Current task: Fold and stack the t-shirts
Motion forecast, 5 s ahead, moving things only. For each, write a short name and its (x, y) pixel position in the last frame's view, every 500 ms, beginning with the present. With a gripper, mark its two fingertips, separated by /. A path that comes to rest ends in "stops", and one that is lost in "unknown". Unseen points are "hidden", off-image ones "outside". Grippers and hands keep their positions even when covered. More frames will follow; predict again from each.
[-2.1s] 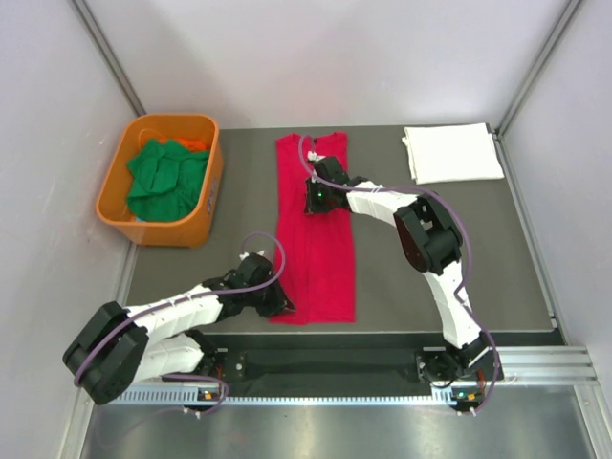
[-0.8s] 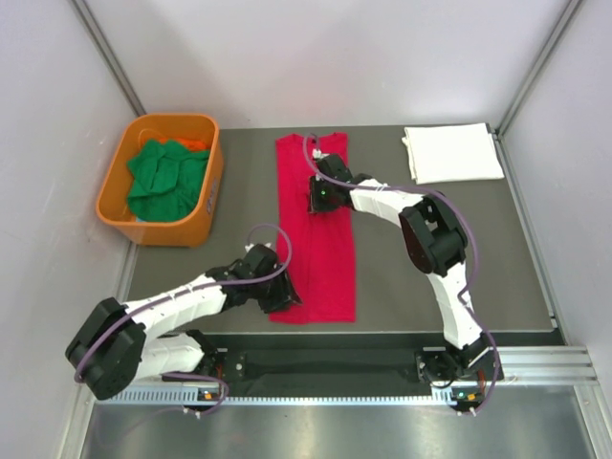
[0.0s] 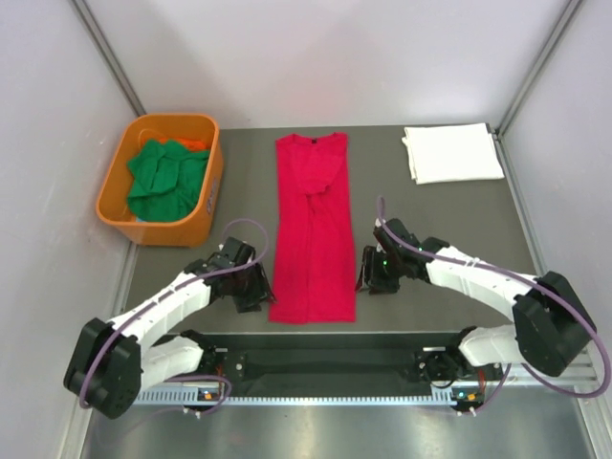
red t-shirt: (314, 229) (314, 229) (314, 230) (315, 232) (315, 234) (315, 226) (315, 207) (315, 197) stops
robot's left gripper: (262, 308)/(276, 301) (264, 320)/(276, 314) (272, 319)/(275, 317) (281, 323)/(281, 323) (285, 327)/(285, 327) (295, 301)/(295, 301) (286, 224)/(286, 224) (281, 201)/(281, 201) (279, 196)/(279, 196) (275, 195)/(279, 193) (282, 210)/(285, 208)
robot's right gripper: (357, 289)/(369, 291) (346, 312)/(358, 314) (350, 318)/(351, 318) (356, 316)/(356, 316) (361, 321)/(361, 321) (354, 293)/(354, 293) (348, 228)/(348, 228) (349, 196)/(349, 196) (345, 189)/(345, 189) (345, 189)/(349, 189) (340, 194)/(342, 194)

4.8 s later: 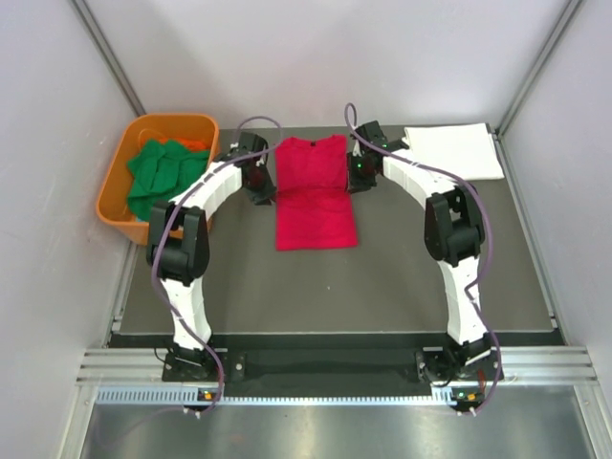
robot's left gripper: (272, 203)/(276, 201) (289, 208)/(291, 207) (285, 191)/(288, 190) (280, 185)/(283, 184) (280, 185)/(284, 183) (280, 184)/(283, 183) (272, 172)/(288, 166) (268, 237)/(283, 231) (270, 250)/(283, 244) (276, 248)/(279, 247) (279, 248)/(279, 248)
robot's right gripper: (346, 192)/(348, 192) (336, 193)/(339, 193) (344, 192)/(347, 192) (345, 188)/(351, 189) (344, 188)/(349, 188) (348, 189)/(348, 189) (348, 189)/(357, 190) (360, 232)/(371, 236) (347, 238)/(358, 241) (353, 243)/(360, 244) (356, 243)/(356, 243)

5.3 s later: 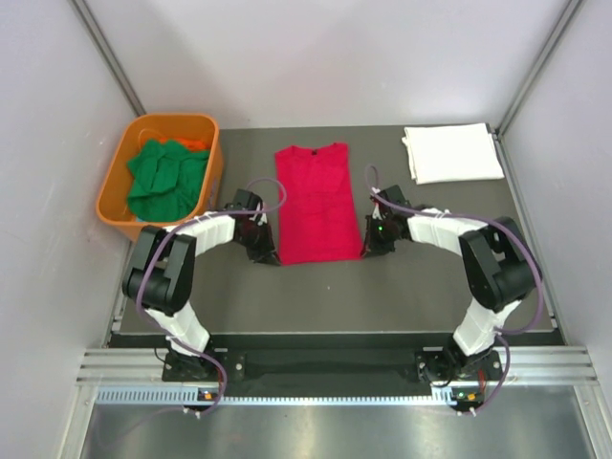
red t-shirt: (317, 206) (323, 220) (325, 226) stops
robot's left gripper: (280, 263)/(280, 263) (279, 286)/(287, 283) (278, 291)/(291, 284) (282, 290)/(292, 284) (286, 287)/(291, 284) (288, 286)/(288, 286) (288, 289)/(293, 287) (286, 290)/(295, 287) (290, 289)/(292, 288) stops
robot's right gripper: (363, 256)/(363, 256) (369, 284)/(371, 284) (367, 285)/(378, 289) (365, 278)/(375, 283) (364, 277)/(371, 281) (369, 281)/(369, 281) (369, 285)/(376, 289) (367, 284)/(373, 289) (365, 280)/(369, 283) stops

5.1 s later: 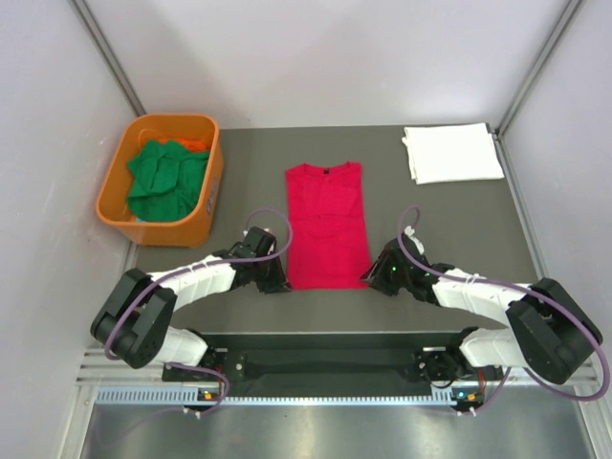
red t-shirt: (327, 228) (327, 228) (327, 228) (327, 228) (327, 228) (327, 228) (327, 228) (328, 230) (333, 235) (332, 223) (331, 210)
robot's left gripper: (291, 288)/(291, 288) (291, 289)/(291, 289) (291, 289)/(291, 289) (291, 290)/(291, 290) (291, 290)/(291, 290) (291, 290)/(291, 290) (291, 289)/(291, 289) (293, 291)/(293, 291) (299, 294)/(299, 294) (304, 262)/(304, 262) (290, 198)/(290, 198)
robot's right gripper: (364, 280)/(370, 284) (363, 280)/(371, 284) (376, 289)/(386, 294) (377, 290)/(387, 294) (376, 286)/(385, 290) (371, 284)/(381, 288) (372, 283)/(375, 285) (380, 286)/(380, 286) (384, 291)/(384, 291) (383, 256)/(383, 256) (377, 197)/(377, 197)

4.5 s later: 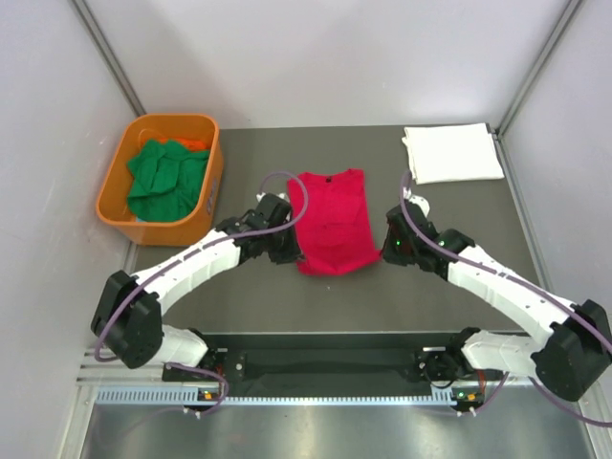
red t-shirt: (332, 223) (331, 210) (329, 199) (325, 195) stops
robot's left gripper: (303, 258)/(303, 258) (289, 194)/(289, 194) (289, 169)/(289, 169) (286, 164)/(288, 163) (285, 159)/(292, 156) (296, 177)/(301, 175) (294, 174)/(299, 172) (293, 169)/(299, 166) (283, 160)/(292, 156) (283, 209)/(293, 205) (286, 215)/(294, 212)
robot's right gripper: (383, 253)/(383, 253) (377, 192)/(377, 192) (366, 168)/(366, 168) (359, 164)/(359, 164) (356, 167)/(369, 171) (357, 181)/(369, 183) (356, 174)/(363, 176) (359, 173)/(362, 174) (367, 179)/(377, 183) (363, 208)/(373, 210) (362, 214)/(369, 216)

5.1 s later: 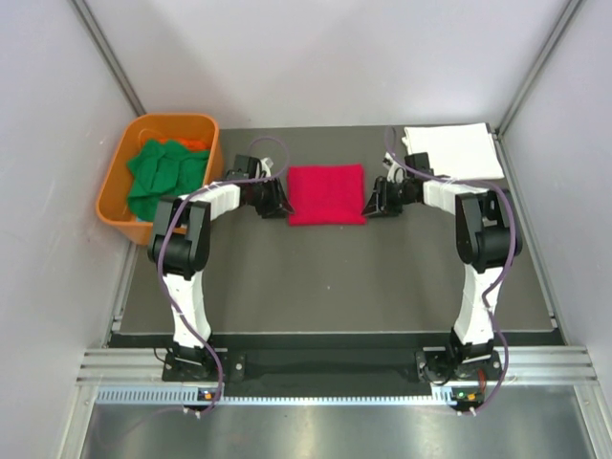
red t-shirt: (326, 195) (326, 195) (326, 200) (326, 219) (328, 229) (328, 229) (328, 229) (328, 229) (331, 228) (356, 216) (411, 181)
robot's left gripper: (286, 215)/(294, 212) (287, 217)/(296, 213) (291, 222)/(291, 222) (286, 249)/(286, 249) (273, 237)/(282, 234) (281, 252)/(289, 249) (282, 255)/(290, 252) (283, 255)/(290, 252) (279, 253)/(288, 250) (277, 222)/(286, 220) (277, 233)/(286, 232)
robot's right gripper: (362, 215)/(368, 217) (361, 219)/(366, 221) (363, 222)/(363, 222) (369, 258)/(369, 258) (365, 228)/(383, 230) (357, 207)/(377, 208) (354, 210)/(372, 210) (352, 209)/(367, 209) (363, 214)/(364, 214) (391, 196)/(391, 196) (433, 154)/(433, 154)

